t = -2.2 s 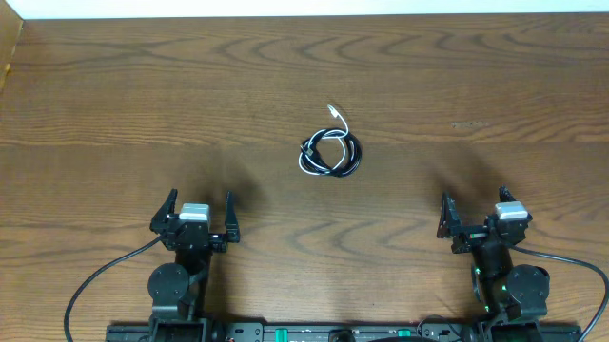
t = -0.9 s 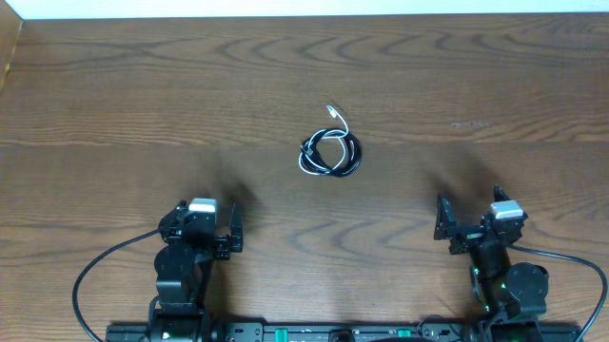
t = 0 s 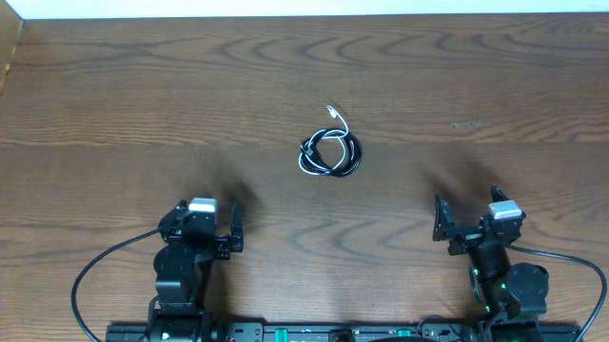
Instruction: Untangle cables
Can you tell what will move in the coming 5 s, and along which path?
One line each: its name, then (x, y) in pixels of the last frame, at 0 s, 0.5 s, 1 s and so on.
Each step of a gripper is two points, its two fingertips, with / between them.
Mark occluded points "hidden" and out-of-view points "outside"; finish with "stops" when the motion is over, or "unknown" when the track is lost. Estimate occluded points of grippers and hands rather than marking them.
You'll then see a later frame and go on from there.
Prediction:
white cable: (325, 147) (325, 147) (325, 147) (325, 147) (325, 147) (325, 147) (325, 149) (325, 141) (326, 127) (330, 125) (336, 125)
black cable: (332, 154) (332, 154) (332, 154) (332, 154) (332, 154) (332, 154) (332, 153) (334, 140) (338, 123) (339, 121) (342, 121)
robot's left gripper: (187, 201)/(235, 206) (188, 186)/(238, 194) (201, 154)/(250, 164) (259, 119)/(302, 135) (299, 132)/(330, 144) (303, 128)/(330, 142) (314, 138)/(316, 139) (310, 125)/(312, 126) (307, 122)/(309, 122) (311, 121)/(313, 121) (321, 109)/(323, 108)
robot's right gripper: (438, 196)/(488, 188) (433, 199)/(484, 185) (430, 155)/(481, 143) (407, 114)/(450, 105) (408, 119)/(449, 112) (408, 123)/(449, 116) (408, 124)/(449, 118) (408, 121)/(446, 115) (383, 108)/(418, 102) (361, 115)/(389, 116) (361, 114)/(386, 120)

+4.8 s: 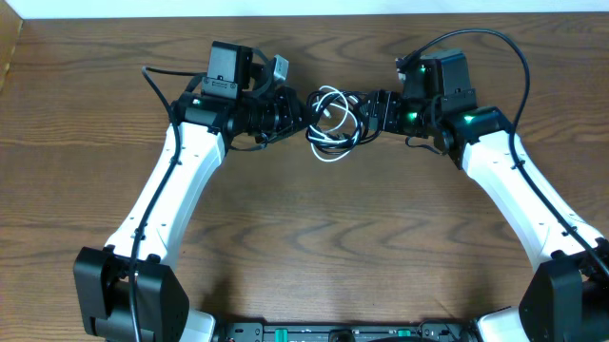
white cable: (333, 124) (342, 125) (351, 126) (360, 147) (371, 147) (356, 149) (343, 154) (320, 160) (320, 143) (332, 138) (345, 133)
black cable: (341, 121) (345, 123) (356, 129) (358, 145) (367, 151) (351, 153) (333, 155) (318, 157) (317, 141) (330, 137) (343, 133)
robot's left gripper: (316, 117)/(317, 116) (312, 102)/(313, 101) (307, 102)/(308, 101) (294, 134)/(296, 134) (301, 143)/(322, 143) (325, 141)/(344, 142) (330, 150)/(331, 150) (319, 141)/(320, 141) (322, 123)/(324, 123) (323, 83)/(325, 83) (343, 108)/(345, 108)
robot's right gripper: (355, 109)/(382, 114) (381, 134)/(411, 141) (394, 137)/(423, 137) (399, 150)/(400, 150) (397, 152)/(397, 152) (379, 151)/(379, 151) (380, 149)/(397, 149) (348, 135)/(362, 134) (342, 154)/(356, 156) (355, 157)/(368, 159) (383, 116)/(396, 110)

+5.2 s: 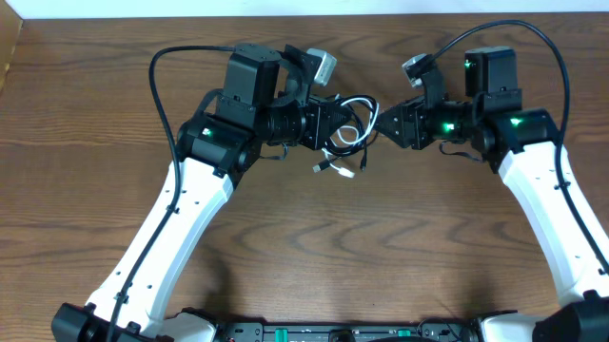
white cable: (350, 131) (356, 124) (367, 124) (351, 136) (277, 160) (281, 137) (297, 116) (305, 110) (317, 107) (287, 120) (241, 140)
black cable: (348, 131) (350, 132) (348, 129) (317, 133) (259, 155) (258, 133) (278, 112) (286, 109) (294, 108) (285, 120) (266, 138)
robot's left gripper: (348, 113)/(350, 114) (351, 113)/(353, 114) (324, 102)/(326, 102) (285, 91)/(286, 91) (224, 106)/(225, 106) (258, 84)/(259, 84) (274, 44)/(274, 44) (288, 50)/(288, 50) (305, 52)/(306, 52) (263, 32)/(263, 32) (222, 58)/(223, 57)
robot's right gripper: (372, 122)/(385, 116) (371, 123)/(374, 123) (418, 141)/(418, 141) (471, 152)/(471, 152) (500, 159)/(500, 159) (408, 131)/(422, 131) (337, 124)/(354, 118) (317, 96)/(336, 94) (332, 89)/(348, 94) (402, 140)/(412, 143) (444, 155)/(450, 157)

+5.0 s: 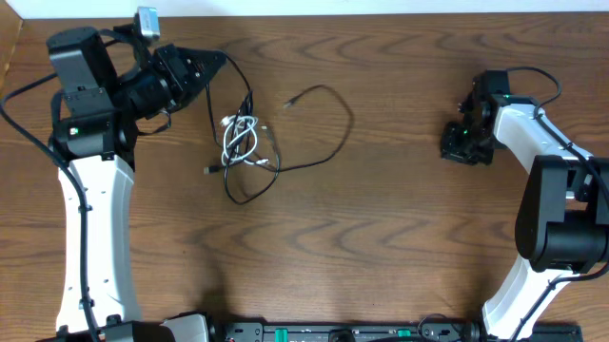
white cable: (241, 140) (277, 155) (290, 161) (310, 142) (330, 124) (298, 143) (262, 166) (266, 162) (265, 162) (263, 162) (258, 160)
black cable: (266, 138) (281, 138) (284, 149) (303, 133) (323, 118) (332, 133) (328, 160) (320, 160) (314, 160) (316, 159) (321, 156)
robot's left gripper: (222, 58)/(223, 57) (263, 71)/(264, 70) (286, 81)/(288, 80) (297, 84)/(298, 84) (270, 66)/(271, 66) (207, 39)/(209, 38) (201, 53)/(202, 52) (214, 62)/(216, 62) (217, 43)/(218, 43) (220, 57)/(222, 57) (224, 90)/(226, 89)
robot's right gripper: (444, 155)/(450, 157) (368, 132)/(379, 131) (298, 125)/(313, 129) (297, 137)/(297, 137) (402, 142)/(402, 142) (481, 150)/(481, 150) (497, 153)/(497, 153) (437, 103)/(462, 112) (335, 144)/(364, 133) (282, 181)/(299, 165) (263, 196)/(275, 182)

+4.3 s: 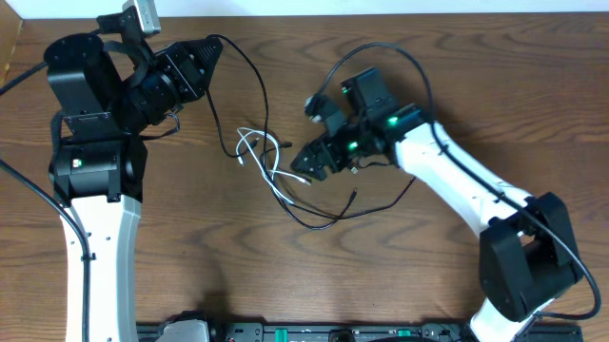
white cable: (265, 162) (260, 161) (255, 159) (291, 139) (354, 125) (429, 165) (415, 154) (418, 152) (424, 150) (424, 152) (422, 161)
black cable: (314, 160) (319, 157) (324, 155) (320, 148) (329, 150) (344, 152) (343, 151) (342, 148) (341, 148) (341, 148) (331, 150)
robot's left gripper: (217, 44)/(218, 44) (224, 88)/(225, 87) (225, 91)/(226, 91) (219, 96)/(220, 95) (190, 110)/(191, 109) (178, 113)/(180, 112) (236, 122)/(259, 123) (339, 144)/(357, 153) (388, 166)/(403, 179) (389, 163)/(406, 178) (395, 172)/(396, 173)
robot's right gripper: (293, 167)/(315, 149) (270, 196)/(284, 181) (264, 196)/(267, 194) (308, 123)/(308, 123) (420, 89)/(420, 89) (488, 110)/(488, 110) (433, 94)/(433, 94) (444, 91)/(444, 91) (451, 94)/(451, 94) (451, 97)/(451, 97) (461, 109)/(487, 120)

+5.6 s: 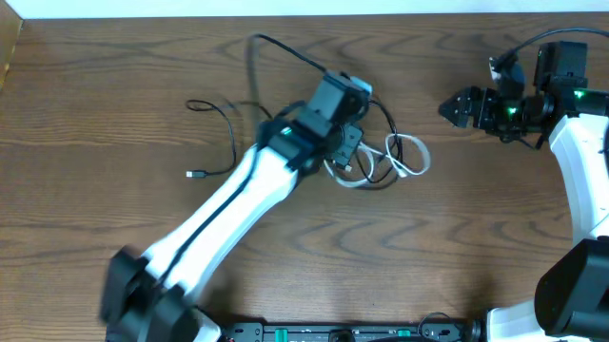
white cable: (378, 161) (358, 157) (356, 155) (356, 154) (361, 132) (390, 60) (479, 52) (559, 55) (580, 70) (590, 91) (590, 91)
black cable: (306, 139) (314, 140) (314, 140) (314, 142) (317, 139) (329, 133) stops
robot's left gripper: (344, 127)/(345, 128) (336, 82)/(338, 83) (250, 99)/(265, 100) (238, 105)/(257, 105) (238, 107)/(258, 107) (241, 107)/(260, 107) (243, 108)/(262, 108) (242, 111)/(261, 112) (242, 112)/(261, 112) (245, 113)/(263, 113) (274, 134)/(294, 134)
robot's right gripper: (440, 108)/(472, 117) (416, 101)/(438, 95) (324, 114)/(346, 120) (304, 118)/(309, 121) (323, 75)/(323, 75) (396, 28)/(396, 28) (479, 2)/(479, 2) (587, 11)/(587, 11) outside (572, 40)/outside (472, 61)/(501, 75)

